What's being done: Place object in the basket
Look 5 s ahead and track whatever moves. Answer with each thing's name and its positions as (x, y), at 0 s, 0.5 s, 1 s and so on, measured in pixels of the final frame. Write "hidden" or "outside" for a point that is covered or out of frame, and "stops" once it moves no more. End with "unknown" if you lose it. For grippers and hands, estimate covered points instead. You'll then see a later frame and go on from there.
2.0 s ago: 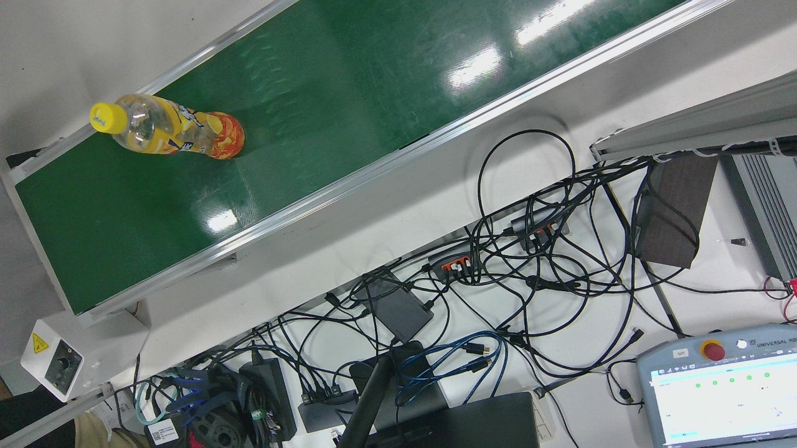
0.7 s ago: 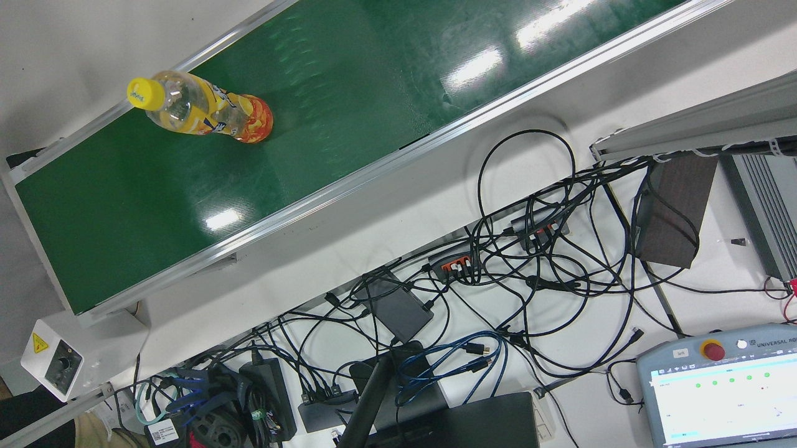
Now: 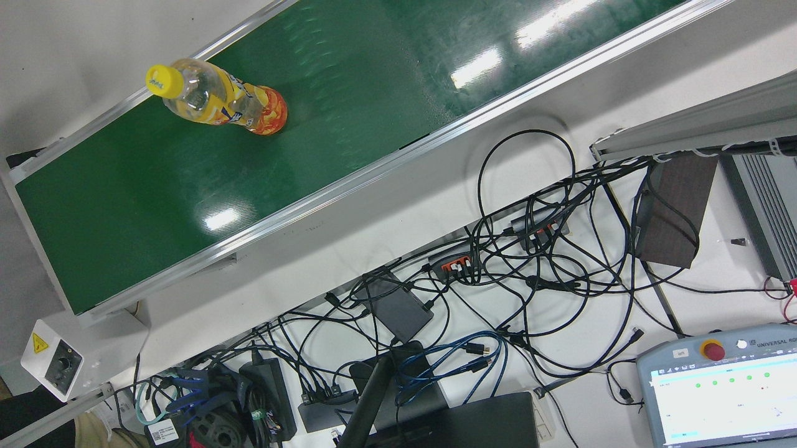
plastic bottle with yellow cap: (218, 96) (231, 88) (243, 81) (257, 73) (271, 64) (286, 56) (300, 47) (316, 39) (332, 30) (347, 22) (363, 14)

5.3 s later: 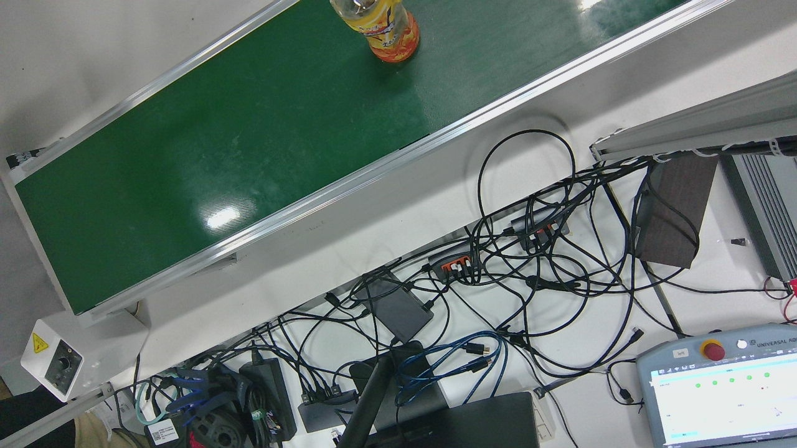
plastic bottle with yellow cap: (372, 10) (388, 4) (407, 3) (428, 4) (444, 5) (459, 5) (474, 4) (488, 2) (497, 1) hidden hidden

